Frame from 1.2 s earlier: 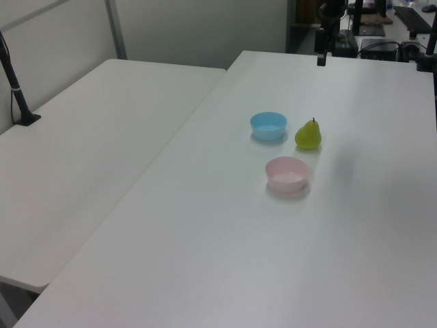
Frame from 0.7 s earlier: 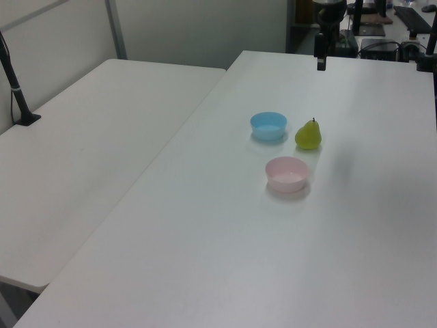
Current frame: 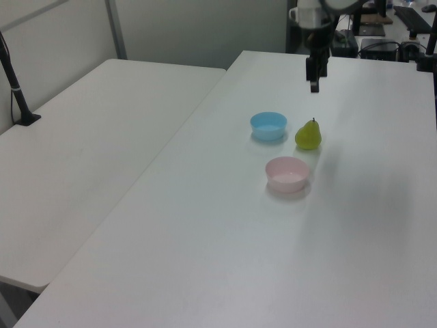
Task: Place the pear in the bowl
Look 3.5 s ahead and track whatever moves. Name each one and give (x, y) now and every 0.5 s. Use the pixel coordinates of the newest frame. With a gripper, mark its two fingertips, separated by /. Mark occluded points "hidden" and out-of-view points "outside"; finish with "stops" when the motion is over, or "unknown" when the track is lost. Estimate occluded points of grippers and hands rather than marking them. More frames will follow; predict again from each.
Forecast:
green pear: (308, 136) (308, 136) (308, 136) (307, 136) (301, 116) (292, 143) (286, 169) (285, 173)
gripper: (322, 79)/(315, 94) (313, 112)/(307, 128) (309, 125)/(304, 143) (304, 134)/(302, 147) (298, 114)/(296, 126) (287, 141)/(288, 154) (281, 165)/(282, 182) (280, 143)/(278, 163)

